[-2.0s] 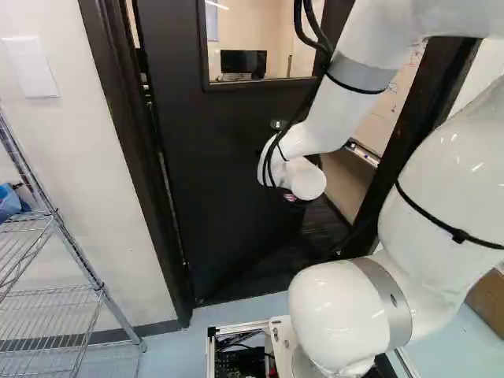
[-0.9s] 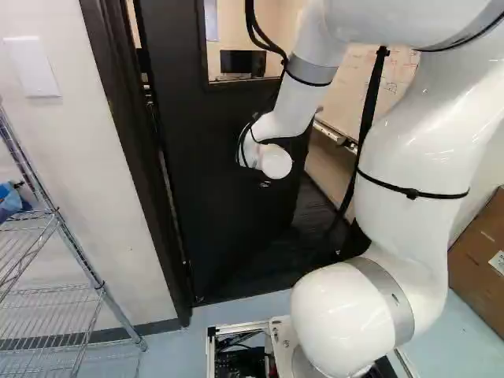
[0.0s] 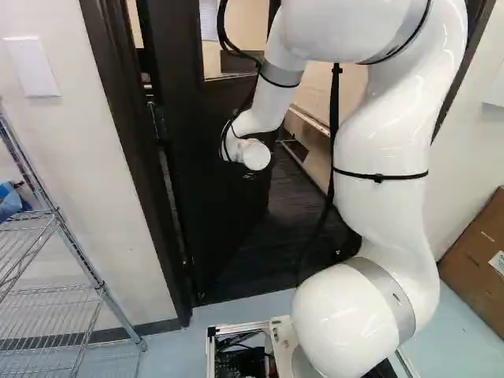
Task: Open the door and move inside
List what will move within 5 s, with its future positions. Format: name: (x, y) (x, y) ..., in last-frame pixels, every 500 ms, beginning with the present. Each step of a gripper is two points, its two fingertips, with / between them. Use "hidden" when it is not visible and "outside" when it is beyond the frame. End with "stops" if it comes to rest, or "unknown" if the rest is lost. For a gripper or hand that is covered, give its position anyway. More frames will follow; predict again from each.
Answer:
dark door with window: (213, 124) (205, 122) (198, 121) (191, 121) (186, 121) (181, 121) (176, 122) stops
robot's right gripper: (233, 139)/(260, 143) (224, 136)/(252, 140) (216, 135)/(243, 137) (208, 135)/(234, 135) (201, 135)/(227, 134) (195, 136)/(221, 132) (191, 136)/(217, 132) (197, 136)/(223, 132) (207, 136)/(233, 133) (213, 137)/(239, 134) (217, 137)/(243, 134)

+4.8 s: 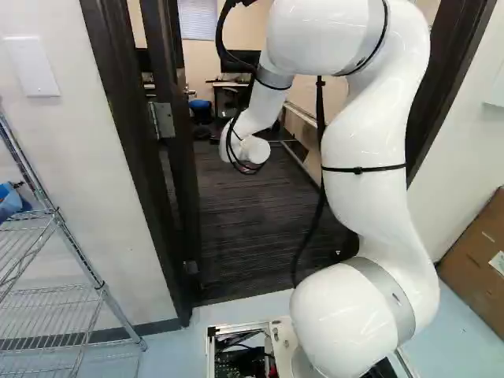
dark door with window: (175, 123) (175, 123) (175, 123) (175, 123) (175, 123) (175, 123) (175, 123) (175, 123) (173, 126) (159, 134) (146, 142)
robot's right gripper: (215, 137)/(241, 134) (221, 138)/(248, 135) (232, 142)/(260, 139) (245, 151)/(276, 149) (254, 162)/(287, 160) (259, 169)/(293, 167) stops

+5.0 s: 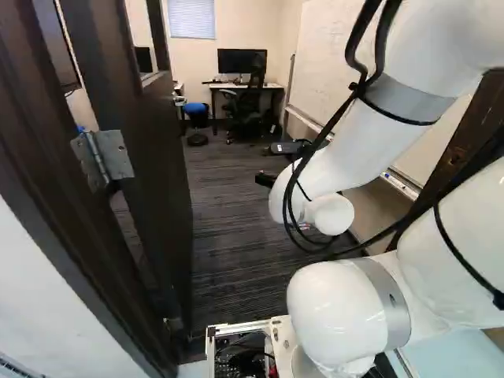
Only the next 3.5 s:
dark door with window: (146, 142) (117, 165) (88, 188) (77, 198) (70, 208) (61, 237) (50, 278) (43, 303)

